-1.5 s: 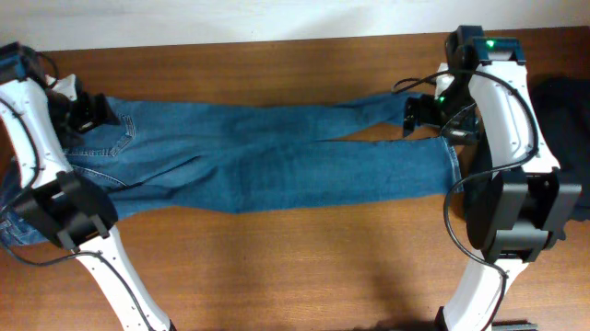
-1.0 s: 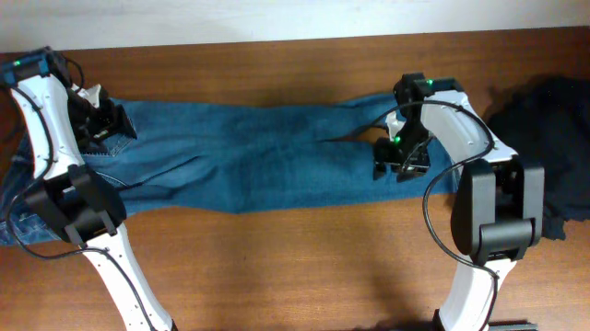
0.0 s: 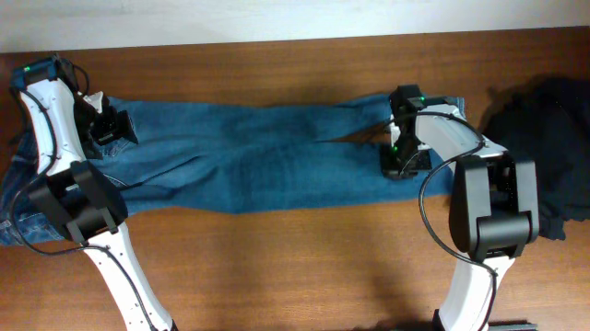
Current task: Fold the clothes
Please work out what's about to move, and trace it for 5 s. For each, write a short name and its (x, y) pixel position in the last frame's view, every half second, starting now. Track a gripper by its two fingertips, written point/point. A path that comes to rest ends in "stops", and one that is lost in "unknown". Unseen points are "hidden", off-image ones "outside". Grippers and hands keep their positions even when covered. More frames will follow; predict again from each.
blue jeans: (214, 160) (221, 165) (229, 169) (227, 169) (222, 169) (212, 173) (207, 155) (206, 148) stops
robot's left gripper: (104, 157)/(137, 142) (98, 154)/(136, 137) (99, 163)/(138, 147) (102, 194)/(136, 180) (98, 205)/(129, 184) (56, 209)/(96, 188) (47, 161)/(88, 146) (60, 120)/(106, 108) outside/(43, 103) (5, 174)/(40, 146) (19, 192)/(47, 172)
robot's right gripper: (397, 181)/(399, 181) (434, 192)/(434, 192) (426, 191)/(460, 203) (400, 178)/(440, 187) (399, 176)/(440, 186) (399, 149)/(439, 159) (400, 100)/(439, 110) (393, 102)/(430, 113) (389, 115)/(426, 127) (315, 131)/(353, 132) (278, 145)/(316, 138)

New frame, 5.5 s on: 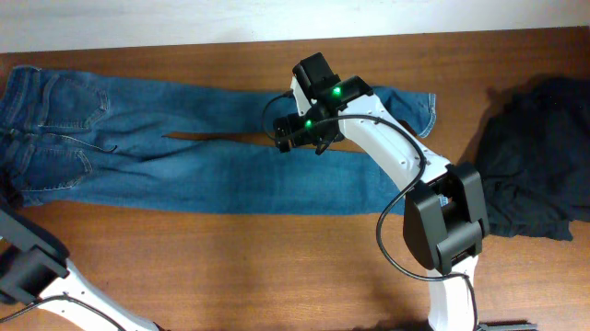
blue jeans: (206, 148) (206, 148) (206, 148) (205, 150) (201, 161) (198, 168) stops
robot's left gripper: (20, 208)/(20, 208) outside/(30, 167) (10, 205)/(40, 171) (39, 196)/(39, 195) (30, 238)/(31, 237) (8, 255)/(29, 235) outside/(21, 164) (35, 198)/(57, 176) (43, 207)/(68, 183) stops
robot's right gripper: (277, 143)/(315, 136) (279, 142)/(317, 135) (280, 144)/(318, 136) (280, 144)/(318, 137) (281, 145)/(318, 138) (288, 143)/(327, 136) (289, 139)/(329, 134) (296, 135)/(337, 132) (377, 98)/(414, 111) (379, 105)/(411, 126) (423, 114)/(423, 115)

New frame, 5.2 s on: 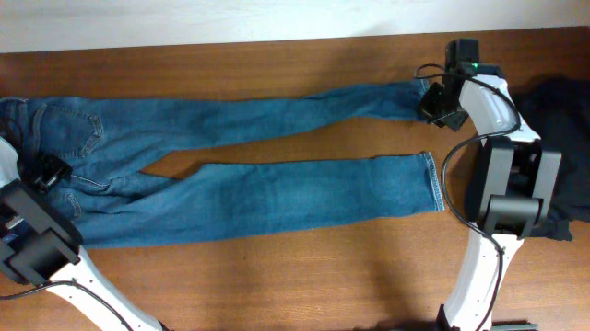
robot's left gripper: (43, 207)/(68, 183) (43, 207)/(68, 183) (43, 207)/(68, 183) (43, 207)/(68, 183) (46, 206)/(71, 182) (47, 206)/(75, 180) (87, 134)/(99, 125) (166, 126)/(169, 125) (197, 144)/(203, 142) (197, 144)/(209, 140) (195, 144)/(211, 139)
robot's right gripper: (433, 119)/(433, 119) (422, 103)/(453, 123) (408, 107)/(438, 123) (419, 110)/(427, 115) (451, 118)/(451, 118) (453, 113)/(486, 132) (416, 96)/(423, 98) (391, 110)/(391, 110) (391, 120)/(392, 120) (389, 121)/(389, 122) (389, 108)/(389, 108)

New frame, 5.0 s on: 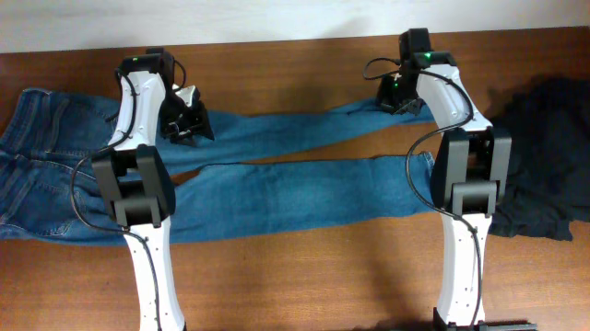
robot's left gripper: (195, 144)/(211, 139) (137, 150)/(157, 143) (106, 143)/(127, 135) (173, 129)/(177, 128) (239, 130)/(243, 130) (253, 145)/(257, 145) (252, 146)/(256, 146) (237, 145)/(245, 145) (183, 144)/(197, 141) (131, 129)/(161, 122) (49, 124)/(103, 106)
robot's right gripper: (389, 108)/(389, 108) (430, 116)/(431, 116) (464, 91)/(478, 96) (370, 93)/(380, 95) (324, 140)/(331, 139) (320, 129)/(327, 128) (344, 146)/(351, 146) (377, 141)/(384, 142) (418, 135)/(431, 139) (444, 95)/(486, 107) (446, 123)/(498, 135)

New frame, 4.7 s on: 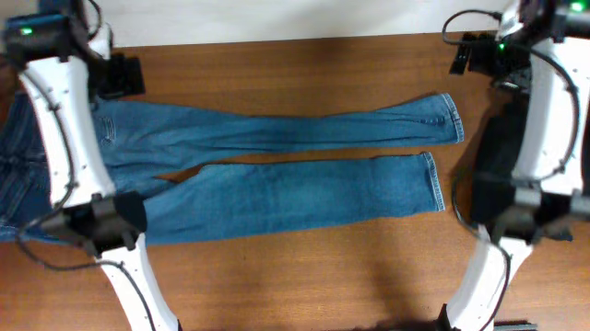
robot's left gripper: (96, 101)/(142, 91) (25, 153)/(77, 130) outside/(14, 169) outside/(15, 175) outside/(25, 182) outside/(21, 183) outside outside outside (1, 235)/(2, 234) outside
robot's right gripper: (451, 71)/(497, 86) (432, 167)/(481, 178) (410, 206)/(453, 219) (407, 186)/(447, 199) (404, 182)/(442, 191) (412, 187)/(433, 192) (412, 187)/(433, 192) (412, 190)/(434, 195) (414, 194)/(431, 198) (433, 190)/(433, 190) (443, 178)/(443, 178)

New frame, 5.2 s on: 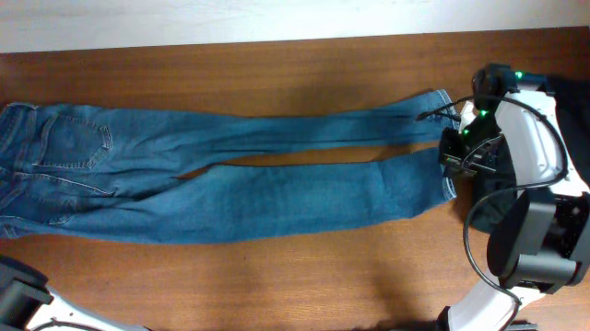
blue jeans: (209, 172) (208, 175) (208, 175) (208, 175) (208, 175) (208, 175) (209, 175) (210, 176) (211, 174) (213, 164) (215, 153)
robot's right gripper: (446, 175)/(446, 175) (440, 156)/(474, 167) (426, 192)/(452, 207) (427, 202)/(449, 222) (431, 196)/(439, 205) (435, 207)/(456, 226) (431, 200)/(448, 221) (436, 201)/(436, 202) (464, 189)/(464, 189) (473, 140)/(473, 140) (455, 93)/(455, 93)

